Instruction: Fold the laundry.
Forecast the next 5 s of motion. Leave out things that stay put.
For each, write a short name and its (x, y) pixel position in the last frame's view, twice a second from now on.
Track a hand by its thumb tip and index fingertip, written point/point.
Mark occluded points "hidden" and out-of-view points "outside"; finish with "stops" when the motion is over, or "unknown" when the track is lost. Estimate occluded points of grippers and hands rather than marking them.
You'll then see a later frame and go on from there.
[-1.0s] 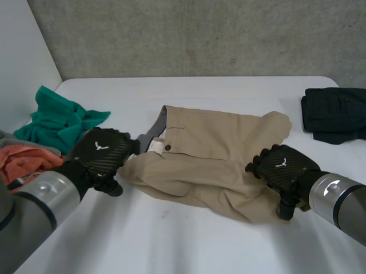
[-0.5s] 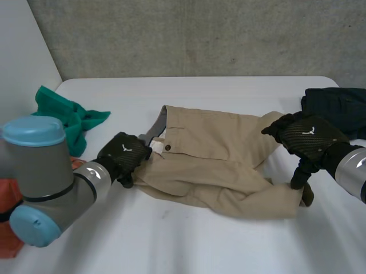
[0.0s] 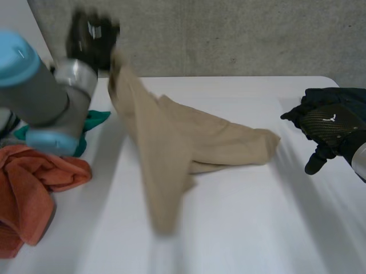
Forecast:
khaki shorts: (178, 140) (168, 144) (164, 132) (160, 120) (156, 107) (184, 141) (213, 175) (207, 129) (191, 90) (179, 129) (186, 140)
left gloved robot hand: (113, 64)/(116, 35) (241, 148)/(266, 96) (220, 107)/(239, 66) (198, 66)/(213, 35) (177, 25)/(186, 5) (174, 109)/(197, 76) (171, 192)/(209, 147) (154, 114)/(172, 95) (123, 22)/(132, 11) (133, 62)/(139, 46) (129, 133)/(138, 107)
right gloved robot hand: (309, 172)/(283, 117) (319, 171)/(299, 117) (316, 176)/(295, 123) (313, 181)/(291, 130) (309, 186)/(288, 136) (298, 205)/(269, 155) (287, 225)/(250, 174) (287, 139)/(275, 118) (296, 42)/(291, 23) (276, 70)/(269, 50) (271, 120)/(259, 96)

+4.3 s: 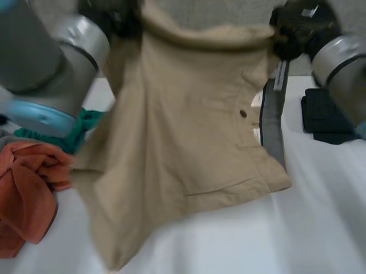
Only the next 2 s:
khaki shorts: (176, 124) (183, 136) (190, 148) (194, 151) (186, 127)
left gloved robot hand: (134, 33)/(140, 21) (131, 104)/(138, 82) (127, 176)/(137, 144) (121, 210)/(132, 174) (110, 119)/(116, 100)
right gloved robot hand: (278, 50)/(273, 31) (273, 100)/(263, 77) (269, 150)/(253, 124) (272, 173)/(253, 147) (302, 106)/(288, 92)

